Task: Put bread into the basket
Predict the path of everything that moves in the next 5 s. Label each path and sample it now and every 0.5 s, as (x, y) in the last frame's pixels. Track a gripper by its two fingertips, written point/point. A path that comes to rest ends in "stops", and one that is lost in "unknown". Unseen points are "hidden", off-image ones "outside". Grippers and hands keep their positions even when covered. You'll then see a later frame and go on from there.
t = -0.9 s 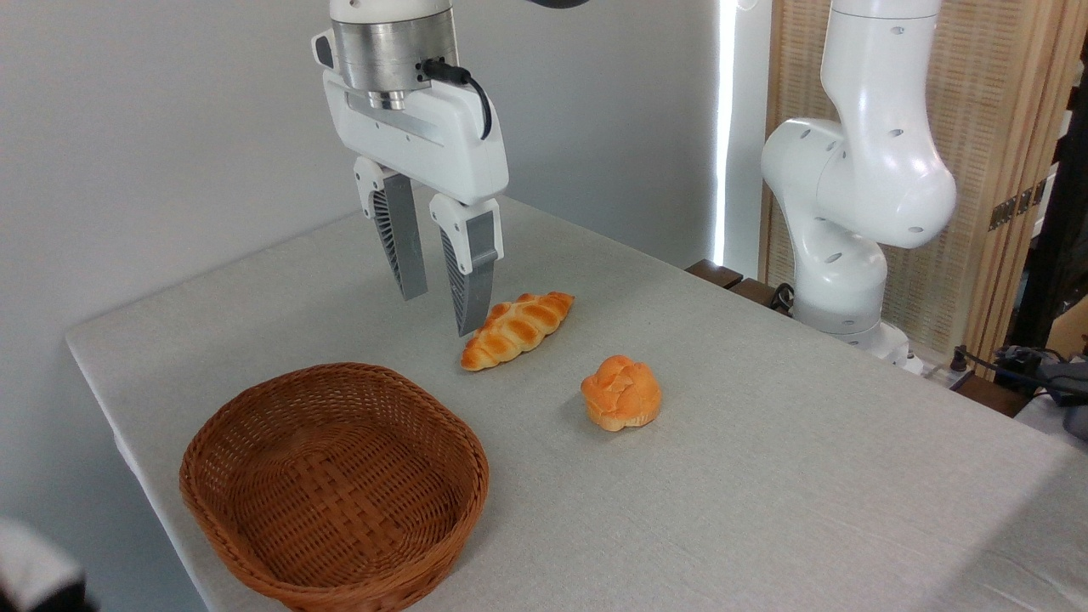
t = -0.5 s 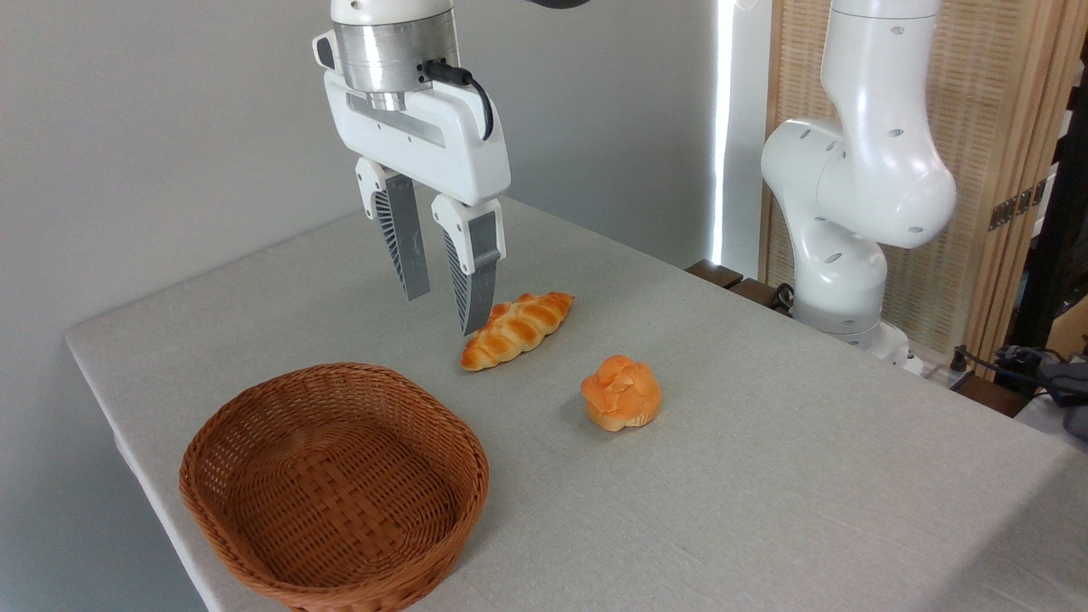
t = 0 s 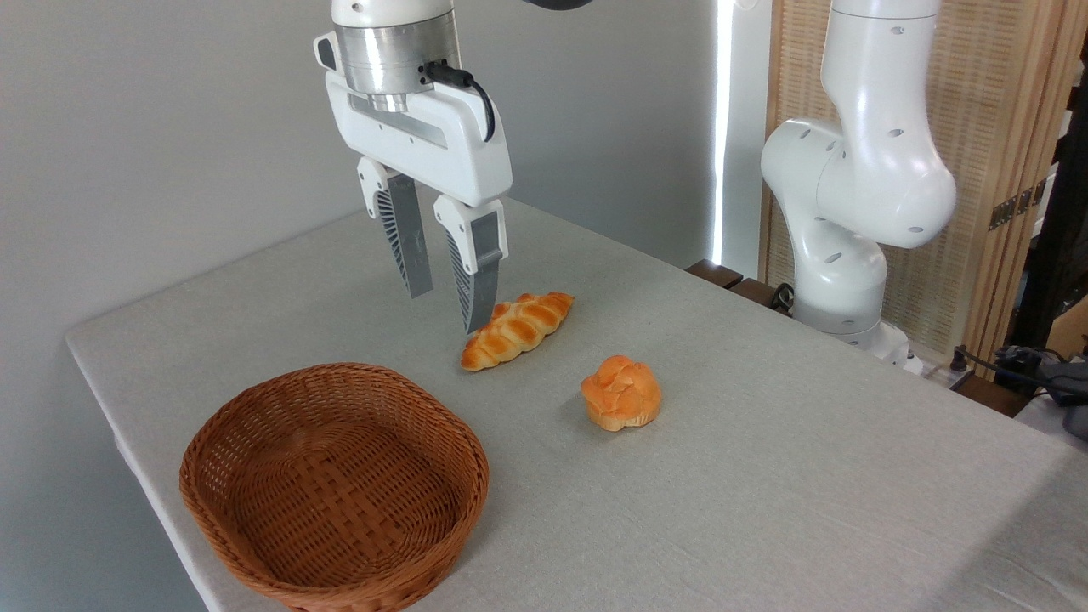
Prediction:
round orange bread roll: (622, 393) (622, 393) (622, 393) (622, 393) (622, 393) (620, 394) (616, 396) (615, 396) (600, 393) (504, 372) (402, 383)
white gripper with gray fingers: (423, 294)/(478, 330) (442, 291)/(496, 325) (504, 301)/(557, 336) (557, 329)/(608, 364) (587, 365)/(636, 401) (593, 378)/(642, 414) (590, 389)/(637, 426) (590, 394)/(632, 427) (578, 396)/(603, 415) (482, 371)/(508, 389) (378, 378)/(405, 400)

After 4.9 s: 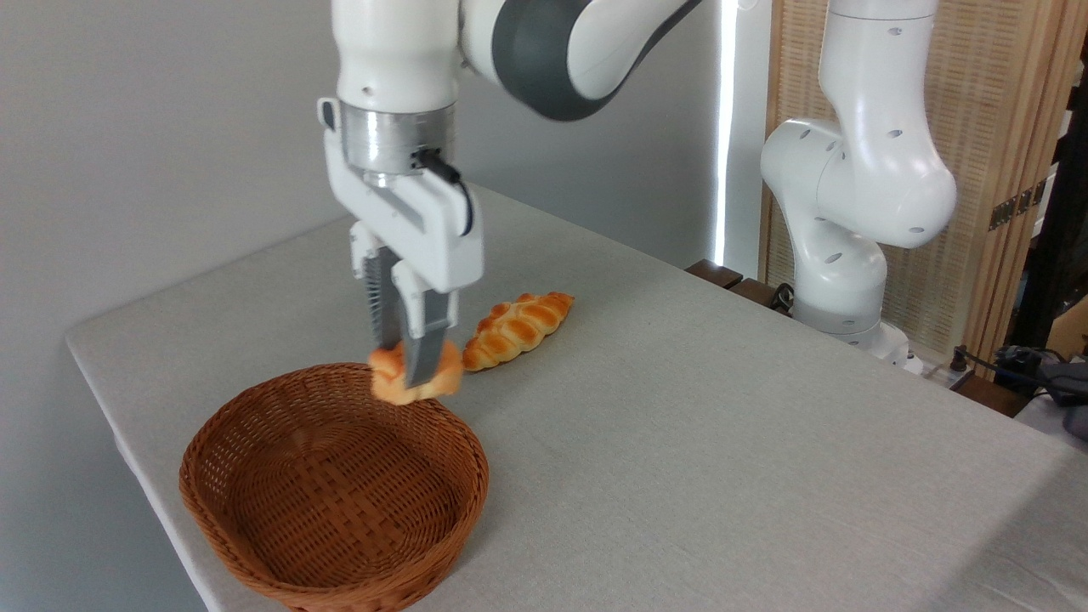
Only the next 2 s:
round orange bread roll: (416, 369) (343, 439) (340, 452) (347, 488) (347, 488)
white gripper with gray fingers: (393, 364)/(418, 384) (320, 435)/(350, 461) (309, 420)/(347, 466) (304, 415)/(350, 469) (364, 318)/(418, 364)

